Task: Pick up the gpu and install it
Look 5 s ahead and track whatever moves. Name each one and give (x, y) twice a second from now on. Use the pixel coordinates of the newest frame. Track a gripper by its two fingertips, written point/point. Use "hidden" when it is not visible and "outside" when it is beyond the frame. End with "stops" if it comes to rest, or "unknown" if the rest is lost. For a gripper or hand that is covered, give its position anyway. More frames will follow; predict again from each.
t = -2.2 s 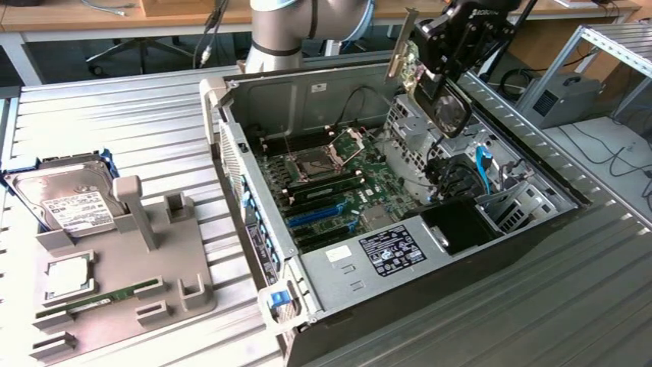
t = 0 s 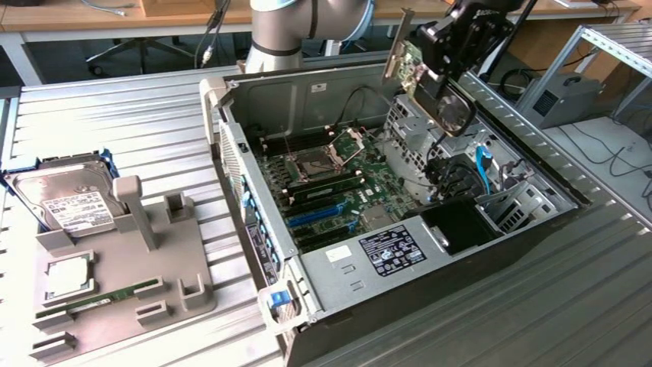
graphics card: (430, 87) (429, 87) (427, 87) (426, 87) (425, 87) (424, 87) (422, 88) (421, 89) stops

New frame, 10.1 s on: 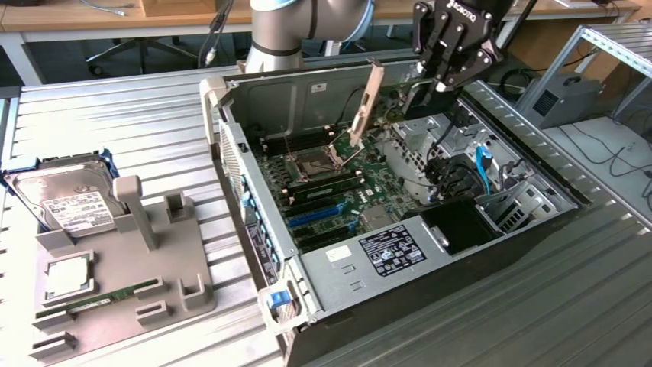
graphics card: (405, 101) (401, 103) (397, 105) (396, 105) (395, 107) (393, 109) (391, 112) (389, 115) (387, 117) (385, 120) (383, 121)
black two-finger gripper: (433, 101)/(423, 93) (428, 102)/(419, 94) (424, 103)/(414, 95) (423, 103)/(414, 95) (421, 105)/(412, 97) (420, 108)/(411, 99) (417, 111)/(408, 103) (415, 114)/(405, 106) (413, 116)/(404, 108) (411, 119)/(402, 110) (410, 120)/(400, 112)

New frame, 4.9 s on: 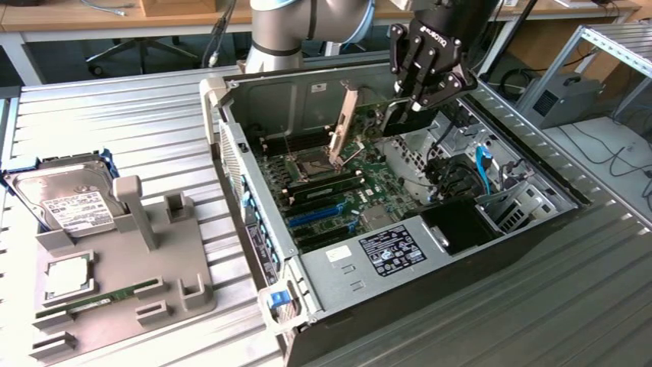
graphics card: (383, 121) (382, 123) (380, 125) (378, 127) (378, 127) (377, 129) (376, 131) (374, 136) (372, 139) (372, 141) (370, 144)
black two-finger gripper: (410, 120)/(400, 112) (408, 122)/(399, 114) (406, 124)/(397, 116) (403, 126)/(394, 118) (403, 127)/(394, 119) (402, 129)/(394, 121) (400, 131)/(392, 123) (398, 136)/(390, 128) (396, 139)/(388, 131) (395, 141)/(387, 133) (394, 144)/(386, 136)

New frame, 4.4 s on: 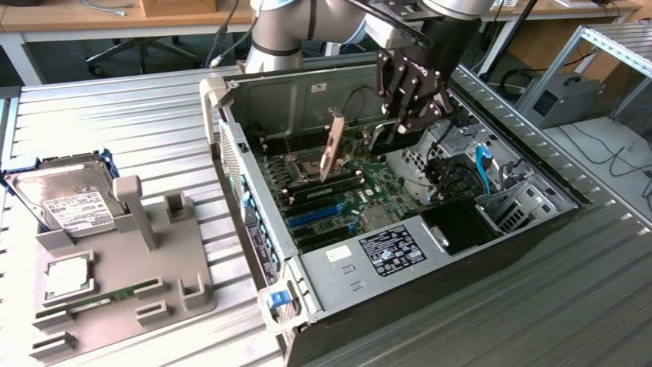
graphics card: (372, 141) (371, 143) (369, 146) (365, 150) (362, 153) (359, 156) (358, 158) stops
black two-finger gripper: (395, 141)/(387, 133) (394, 143)/(386, 135) (392, 146)/(384, 138) (389, 150)/(381, 142) (386, 154)/(378, 145) (383, 157)/(375, 149) (381, 159)/(374, 151) stops

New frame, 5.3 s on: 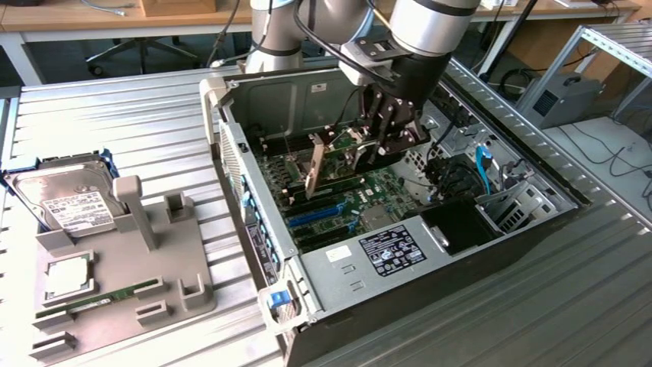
graphics card: (354, 160) (353, 161) (352, 161) (352, 161) (350, 161) (349, 161) (348, 163) (346, 167) (346, 171) stops
black two-finger gripper: (377, 161)/(371, 153) (375, 162)/(369, 153) (374, 162)/(368, 154) (373, 163)/(367, 155) (372, 163)/(366, 155) (370, 164)/(365, 156) (369, 166)/(364, 158) (368, 170)/(363, 162) (366, 174)/(361, 165) stops

